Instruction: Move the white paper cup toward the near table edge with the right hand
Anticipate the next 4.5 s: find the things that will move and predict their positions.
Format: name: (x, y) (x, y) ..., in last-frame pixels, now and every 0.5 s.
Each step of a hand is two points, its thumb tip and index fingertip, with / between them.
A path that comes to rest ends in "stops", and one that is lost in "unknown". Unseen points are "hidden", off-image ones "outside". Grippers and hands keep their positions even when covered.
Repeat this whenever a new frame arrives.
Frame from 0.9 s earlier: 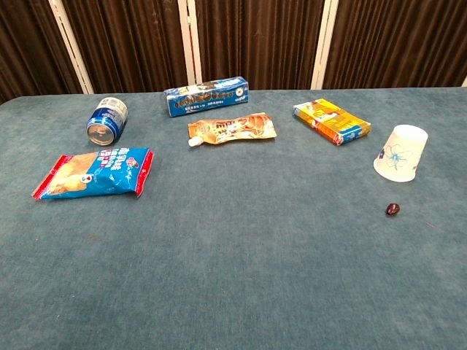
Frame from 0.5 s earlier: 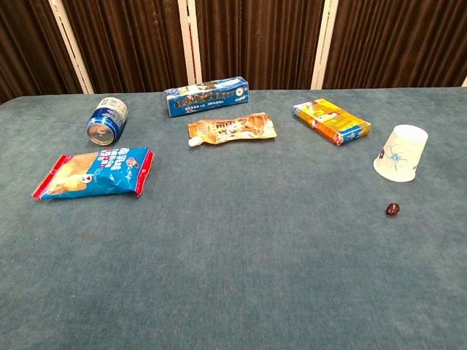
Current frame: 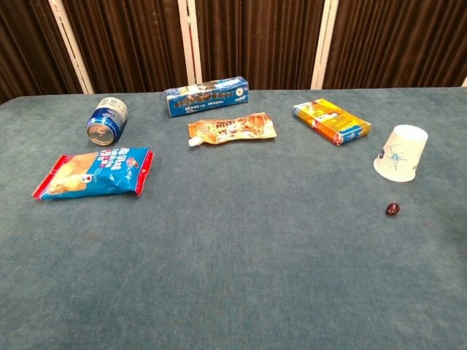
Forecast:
white paper cup with blue flower: (400, 154) (400, 154) (400, 154) (400, 154) (404, 158) (395, 151) (393, 163) (400, 179) (391, 189) (385, 191)
right robot hand: outside (451, 145)/(423, 84) (421, 142)/(400, 91) (411, 154)/(391, 112) (409, 156)/(397, 130) (402, 149)/(389, 126) (401, 162)/(384, 138) (409, 178)/(391, 152) (404, 192)/(380, 155) (427, 187)/(395, 129)

